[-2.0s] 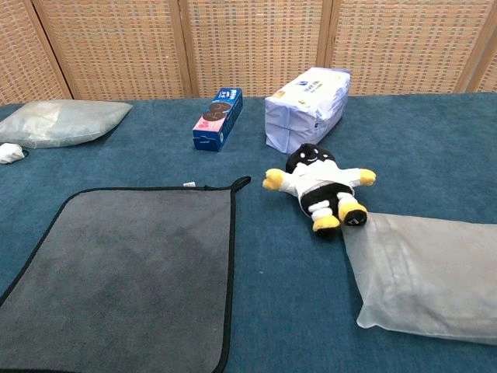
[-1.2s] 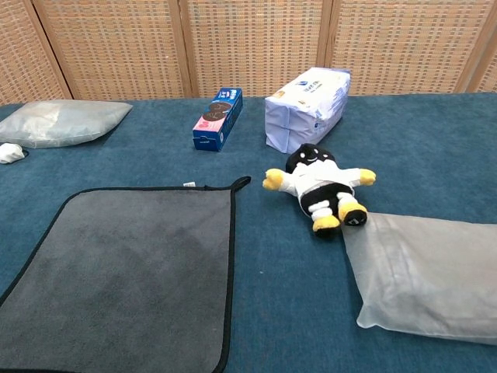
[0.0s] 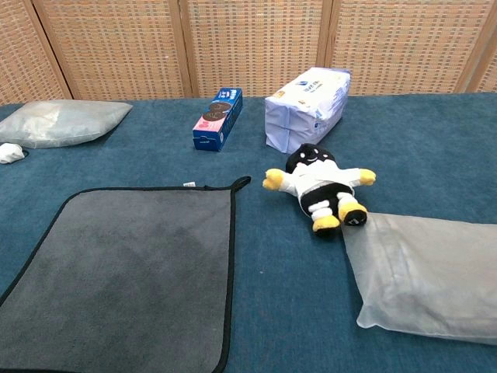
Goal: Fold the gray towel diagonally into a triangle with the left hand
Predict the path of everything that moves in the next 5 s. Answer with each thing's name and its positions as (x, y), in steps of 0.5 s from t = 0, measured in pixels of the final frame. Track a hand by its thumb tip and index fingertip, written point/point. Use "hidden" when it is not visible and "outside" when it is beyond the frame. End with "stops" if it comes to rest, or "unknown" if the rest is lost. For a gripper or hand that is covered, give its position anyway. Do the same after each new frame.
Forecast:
left robot hand: outside outside (0, 304)/(3, 283) (0, 324)/(15, 301) (0, 327)/(13, 307) (0, 336)/(30, 312) (0, 335)/(35, 311) (0, 337)/(40, 314) (0, 337)/(27, 320) (0, 333)/(7, 327) (0, 333)/(6, 329)

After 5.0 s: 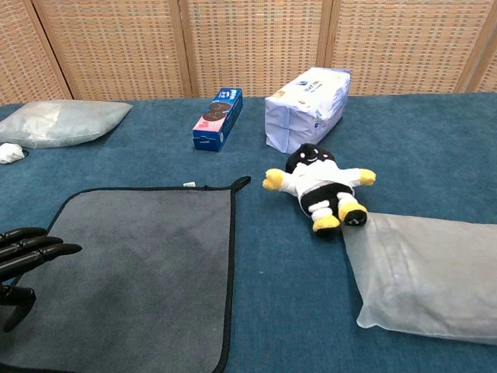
gray and green towel: (122, 277) (124, 277) (130, 275) (142, 269) (153, 261) (162, 253) (170, 248) (173, 245) stops
left robot hand: (0, 333)/(6, 329) (2, 328)/(7, 323) (22, 306)/(32, 297) (68, 263)/(74, 252) (110, 227)/(116, 216) (151, 199)/(157, 188) (182, 190)/(189, 179) (193, 187)/(200, 176) (201, 187)/(208, 176) (203, 180)/(229, 159) (194, 155)/(229, 110)

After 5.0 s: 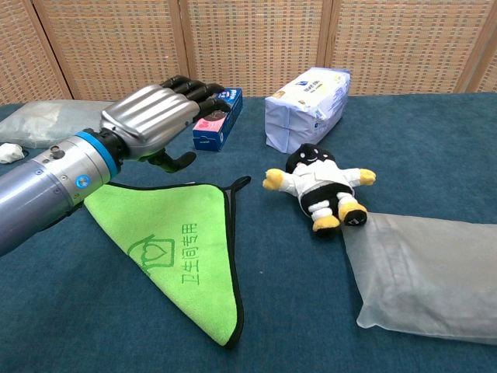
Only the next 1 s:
left robot hand: (194, 155)/(229, 110) (106, 170)/(138, 83) outside

